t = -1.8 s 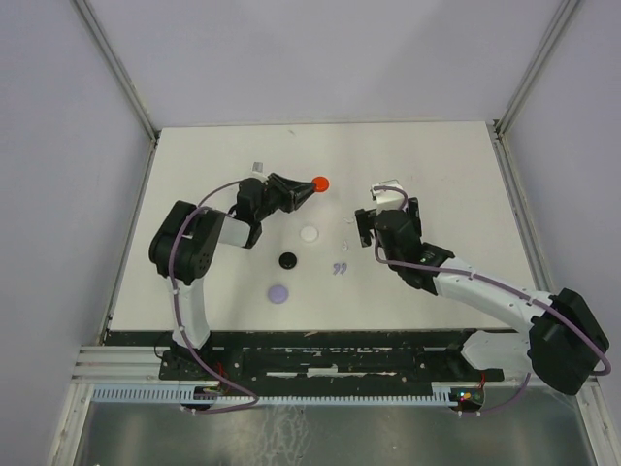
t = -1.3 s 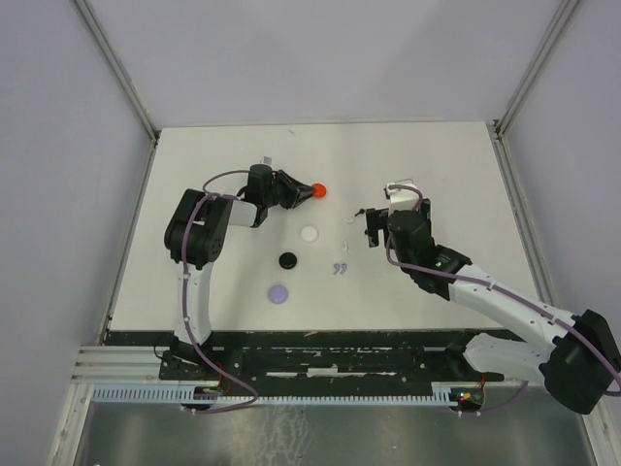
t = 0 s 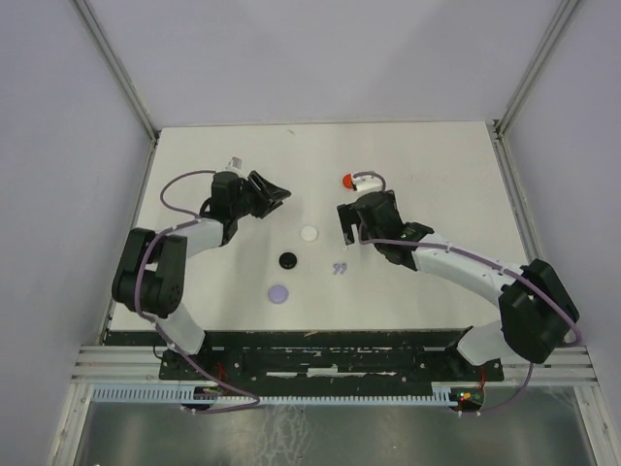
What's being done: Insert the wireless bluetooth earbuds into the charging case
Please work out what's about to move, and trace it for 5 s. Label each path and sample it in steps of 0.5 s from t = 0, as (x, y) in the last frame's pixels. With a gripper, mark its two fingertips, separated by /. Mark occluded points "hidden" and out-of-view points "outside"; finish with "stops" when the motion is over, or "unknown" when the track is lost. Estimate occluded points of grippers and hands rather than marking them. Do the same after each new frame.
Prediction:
robot's left gripper: (282, 202)/(290, 194) (270, 218)/(281, 207) (268, 225)/(282, 211) (267, 226)/(282, 211) (264, 224)/(278, 210) (258, 223)/(272, 209) (253, 225)/(267, 210) stops
robot's right gripper: (348, 227)/(378, 218) (318, 231)/(344, 219) (315, 242)/(340, 229) (313, 240)/(338, 227) (305, 233)/(330, 220) (297, 226)/(322, 213) (295, 231)/(319, 215) (305, 228)/(323, 212) (305, 232)/(319, 215) (306, 234)/(317, 218) (306, 230)/(314, 219)

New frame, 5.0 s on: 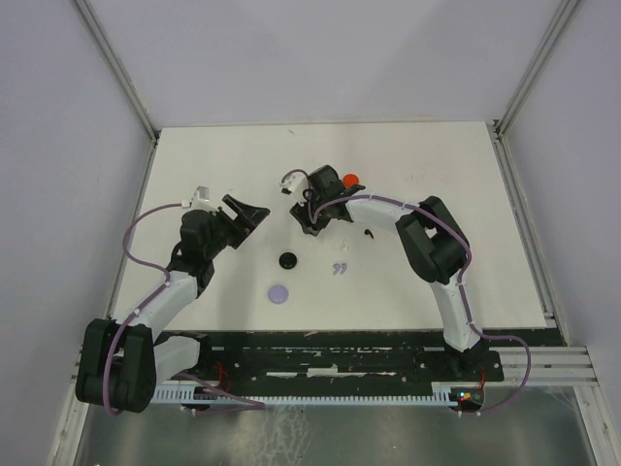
white round charging case: hidden hidden hidden hidden (302, 220) (302, 220) (302, 220) (307, 222) (312, 223) (315, 219) (317, 215)
robot's left gripper: (253, 226)/(267, 211) (264, 234)/(276, 220) (279, 232)/(286, 220) (291, 220)/(295, 210) (297, 221)/(301, 213) (299, 221)/(301, 214) (299, 219)/(301, 216) (300, 219)/(302, 217) (313, 221)/(313, 218) (314, 219)/(314, 216) (314, 213)/(314, 211)
robot's right gripper: (306, 230)/(314, 219) (310, 231)/(318, 220) (305, 221)/(313, 211) (303, 227)/(311, 217) (302, 230)/(309, 220) (302, 230)/(309, 219) (302, 229)/(309, 218) (312, 217)/(334, 198) (320, 212)/(347, 200) (323, 215)/(350, 205) (326, 221)/(353, 211)

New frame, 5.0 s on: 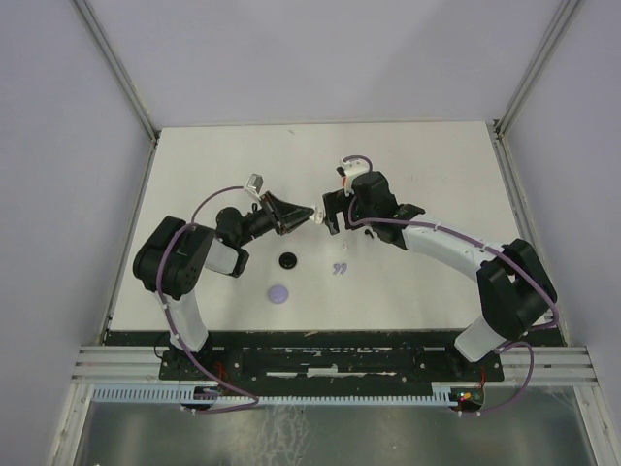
white round charging case: (317, 215) (319, 215) (318, 214) (312, 214) (310, 218) (308, 219) (306, 220) (302, 221) stops
robot's left gripper: (314, 213)/(314, 211) (317, 215)/(317, 213) (316, 214)/(316, 211) (308, 213)/(307, 210) (307, 218)/(307, 214) (304, 218)/(304, 215) (302, 219)/(302, 215) (300, 220)/(299, 217) (295, 220)/(295, 217) stops
robot's right gripper: (326, 221)/(353, 211) (327, 225)/(354, 214) (330, 223)/(358, 212) (342, 228)/(371, 218) (343, 236)/(361, 229) (349, 245)/(368, 237) (351, 249)/(370, 240) (349, 250)/(367, 241) (341, 245)/(359, 236) (336, 239)/(354, 230) (336, 236)/(353, 227)

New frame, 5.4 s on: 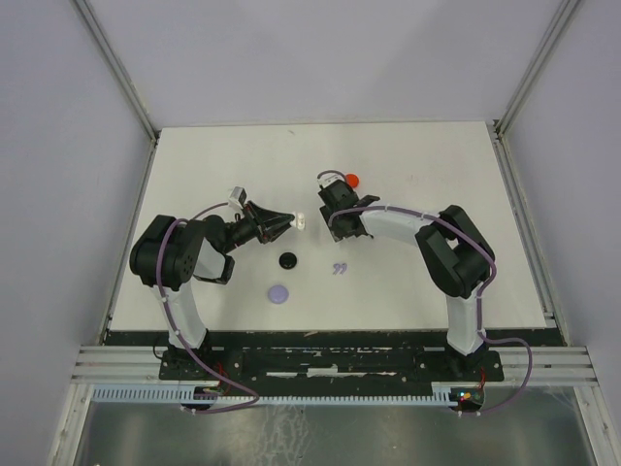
robot's right gripper: (341, 233)/(358, 225) (339, 235)/(355, 226) (340, 236)/(352, 229) (341, 235)/(351, 230) (342, 235)/(351, 231) (344, 234)/(349, 232) (346, 232)/(350, 231) (343, 209)/(347, 207) (339, 202)/(343, 200) (336, 197)/(339, 196) (332, 199)/(335, 197)

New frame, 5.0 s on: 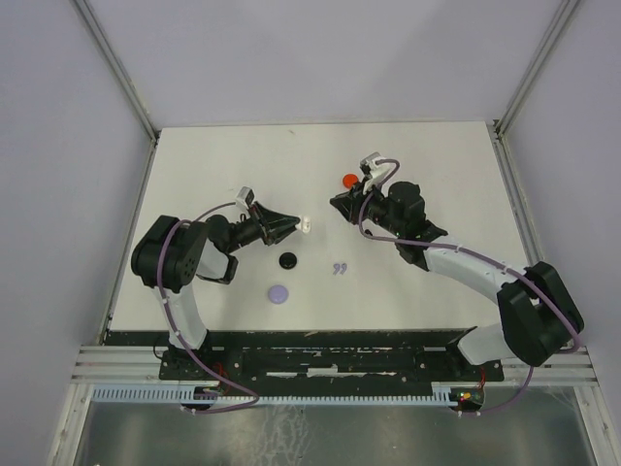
white round charging case: (304, 224) (312, 227) (314, 227) (314, 225) (314, 223) (314, 222) (316, 220) (316, 223) (318, 227) (321, 229) (323, 232)
white earbud: hidden (321, 207) (317, 213) (316, 215) (317, 217) (317, 218) (319, 218) (319, 221) (321, 225) (324, 227) (326, 230)
robot's left gripper: (301, 224)/(300, 220) (310, 225)/(310, 222) (312, 225)/(311, 221) (312, 223)/(311, 220) (312, 221)/(311, 218) (312, 220)/(311, 217) (312, 218)/(311, 214) (313, 222)/(312, 218) (316, 228)/(315, 225) stops
robot's right gripper: (331, 200)/(335, 198) (321, 205)/(323, 202) (314, 216)/(316, 212) (313, 219)/(315, 215) (314, 221)/(316, 217) (316, 221)/(318, 217) (315, 229)/(325, 210) (331, 186)/(352, 174) (341, 219)/(361, 208) (334, 222)/(353, 211) (333, 228)/(351, 217)

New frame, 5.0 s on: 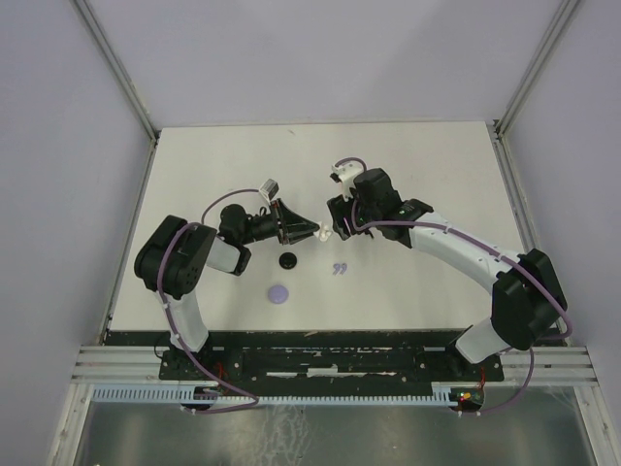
white round charging case: (323, 232) (322, 232) (322, 231) (318, 231) (314, 231) stops
white earbud: (326, 230) (325, 230) (324, 229) (321, 229) (317, 229) stops
robot's left gripper: (320, 230)/(320, 227) (320, 230)/(320, 228) (320, 229)/(320, 226) (315, 228)/(315, 225) (310, 229)/(310, 226) stops
robot's right gripper: (334, 228)/(351, 217) (329, 233)/(346, 222) (329, 234)/(346, 222) (347, 222)/(367, 214) (341, 229)/(358, 222) (327, 218)/(344, 211) (328, 218)/(345, 213) (326, 222)/(343, 217) (326, 223)/(343, 218) (332, 231)/(348, 226) (335, 228)/(352, 223)

